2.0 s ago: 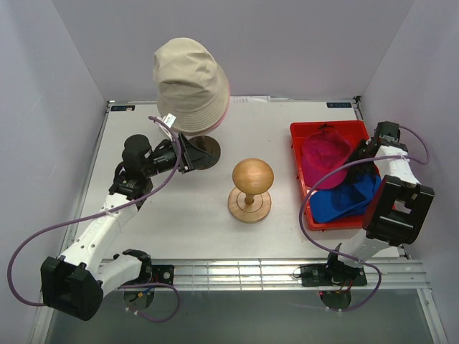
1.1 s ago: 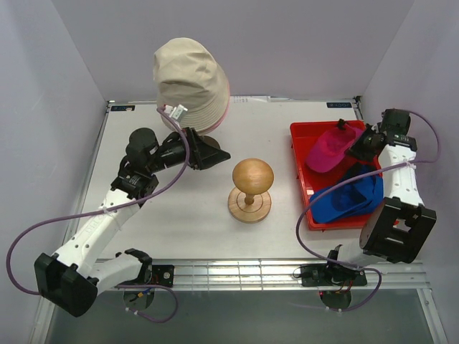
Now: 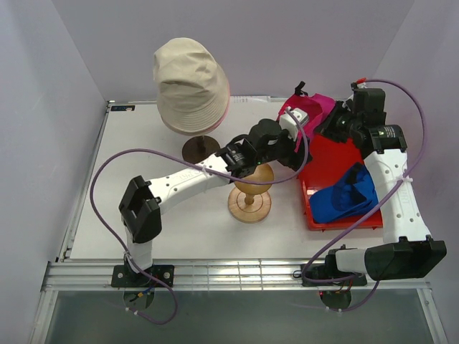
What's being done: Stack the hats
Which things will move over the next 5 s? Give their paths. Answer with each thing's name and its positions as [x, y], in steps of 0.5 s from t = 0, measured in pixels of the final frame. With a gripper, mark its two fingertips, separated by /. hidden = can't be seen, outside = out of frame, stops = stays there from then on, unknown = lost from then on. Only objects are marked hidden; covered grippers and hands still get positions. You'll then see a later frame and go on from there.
magenta baseball cap: [306, 120] [300, 118] [297, 116] hidden [287, 119] [273, 138] [258, 162] [251, 180] [247, 186] stops
left gripper: [311, 156]/[307, 162] [321, 144]/[314, 151] [316, 140]/[312, 145] [313, 140]/[310, 144] [273, 137]/[272, 139] [257, 156]/[256, 159] [241, 179]/[239, 182] [232, 198]/[230, 200] [227, 204]/[226, 206] [229, 206]/[228, 208] [226, 209]/[224, 213]
right gripper: [315, 130]/[317, 133] [319, 124]/[321, 129] [318, 120]/[322, 129] [317, 117]/[323, 130] [305, 109]/[328, 125] [302, 111]/[326, 128] [300, 118]/[323, 133] [298, 127]/[320, 140] [296, 134]/[317, 144] [292, 139]/[314, 147] [287, 144]/[310, 150]

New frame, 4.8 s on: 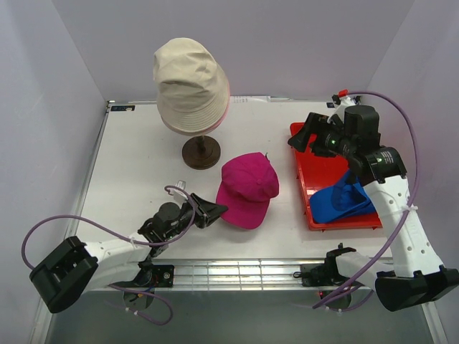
blue baseball cap: [346, 196] [346, 196] [346, 196] [346, 196] [344, 196] [343, 195] [339, 191] [336, 182] [330, 159] [329, 147] [323, 146]
left gripper: [228, 207]/[227, 210] [223, 212]/[220, 219] [222, 205]/[218, 211] [227, 193]/[224, 198] [234, 183]/[231, 187] [236, 180]/[233, 184] [239, 177]/[236, 181] [252, 172]/[249, 176] [279, 160]/[276, 163] [317, 177]/[313, 184] [339, 182]/[329, 191]
right gripper: [288, 143]/[311, 149] [287, 145]/[308, 152] [299, 154]/[316, 157] [317, 171]/[331, 176] [331, 189]/[345, 197] [338, 194]/[348, 201] [343, 193]/[348, 198] [349, 182]/[351, 186] [350, 167]/[352, 170] [347, 159]/[349, 162] [344, 154]/[346, 157]

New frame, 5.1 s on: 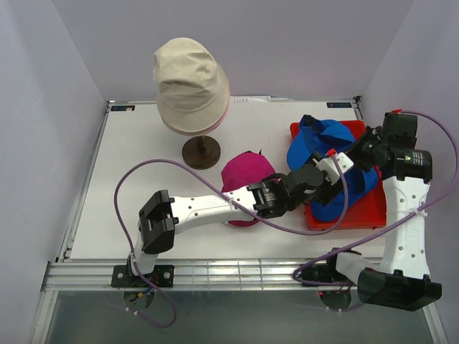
blue baseball cap: [321, 146] [323, 150] [327, 160] [313, 149] [299, 137] [281, 134] [264, 142] [254, 151] [254, 162] [255, 174] [255, 176]
left gripper: [342, 183]/[331, 192] [329, 179]/[323, 185] [326, 179]/[323, 183] [306, 168]/[303, 172] [285, 157]/[283, 161] [264, 154]/[262, 157] [248, 164]/[247, 167] [238, 175]/[236, 178] [237, 186]/[235, 189] [235, 197]/[234, 199] [234, 199]/[233, 202]
right gripper: [344, 153]/[346, 156] [341, 151]/[344, 156] [337, 148]/[346, 159] [332, 138]/[345, 151] [327, 127]/[344, 142] [320, 123]/[339, 139] [301, 134]/[321, 146] [288, 141]/[308, 151] [285, 142]/[305, 152] [282, 143]/[302, 152] [276, 146]/[297, 153]

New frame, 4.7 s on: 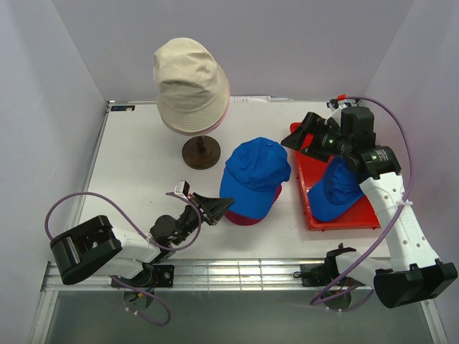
left gripper: [234, 199]/[233, 202] [234, 198]/[233, 201] [235, 199]/[234, 201] [237, 202]/[235, 205] [237, 205]/[235, 208] [237, 209]/[234, 215] [235, 214]/[234, 222] [236, 209]/[235, 218] [234, 201]/[233, 210] [232, 189]/[231, 196] [230, 177]/[228, 181]
right gripper: [281, 143]/[301, 152] [272, 148]/[294, 154] [265, 151]/[288, 156] [265, 153]/[285, 156] [264, 155]/[284, 158] [263, 158]/[282, 160] [265, 158]/[284, 160] [277, 157]/[295, 160] [295, 159]/[312, 162] [317, 167]/[332, 172] [338, 176]/[352, 181]

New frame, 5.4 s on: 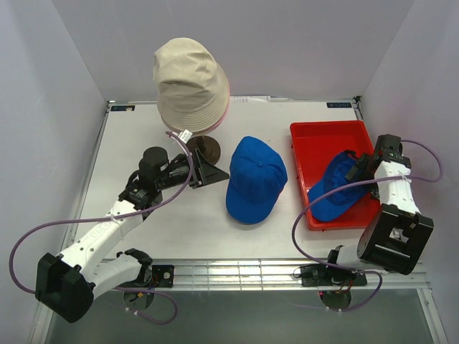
blue baseball cap: [341, 186] [340, 169] [339, 152] [331, 143] [326, 139] [326, 138] [326, 137] [331, 140] [330, 148] [306, 145] [283, 141]
left gripper: [229, 175]/[227, 178] [239, 166]/[236, 169] [248, 157]/[245, 160] [286, 158]/[282, 162] [322, 168]/[316, 173] [330, 174]/[323, 180] [334, 177]/[326, 184] [322, 172]/[318, 176] [312, 168]/[309, 173] [288, 163]/[286, 167] [267, 159]/[266, 162]
right gripper: [346, 178]/[357, 183] [351, 161]/[358, 166] [356, 144]/[359, 148] [348, 137]/[350, 139] [342, 134]/[344, 137] [342, 134]/[344, 137] [343, 133]/[345, 136] [342, 131]/[347, 136] [333, 119]/[351, 131] [328, 119]/[347, 132] [323, 120]/[343, 134]

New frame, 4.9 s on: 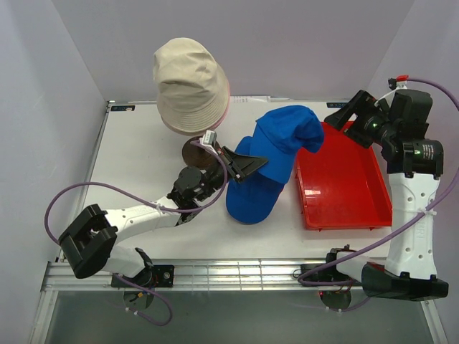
blue baseball cap: [285, 141] [275, 143] [266, 144] [261, 151] [262, 159] [259, 169] [259, 174] [257, 177] [256, 179] stops
left gripper: [268, 159]/[267, 162] [260, 159]/[259, 162] [252, 159]/[250, 162] [246, 165]/[245, 168] [243, 175]/[242, 178] [238, 185]/[237, 188] [239, 191]/[237, 194] [238, 195]/[237, 198] [237, 200]/[236, 203] [237, 203]/[235, 206] [237, 205]/[235, 208]
right gripper: [324, 120]/[344, 133] [317, 125]/[336, 137] [310, 130]/[327, 141] [304, 134]/[321, 144] [298, 137]/[316, 146] [293, 139]/[311, 148] [285, 142]/[303, 149] [267, 145]/[286, 147] [262, 152]/[278, 151] [262, 153]/[277, 153] [263, 156]/[276, 156]

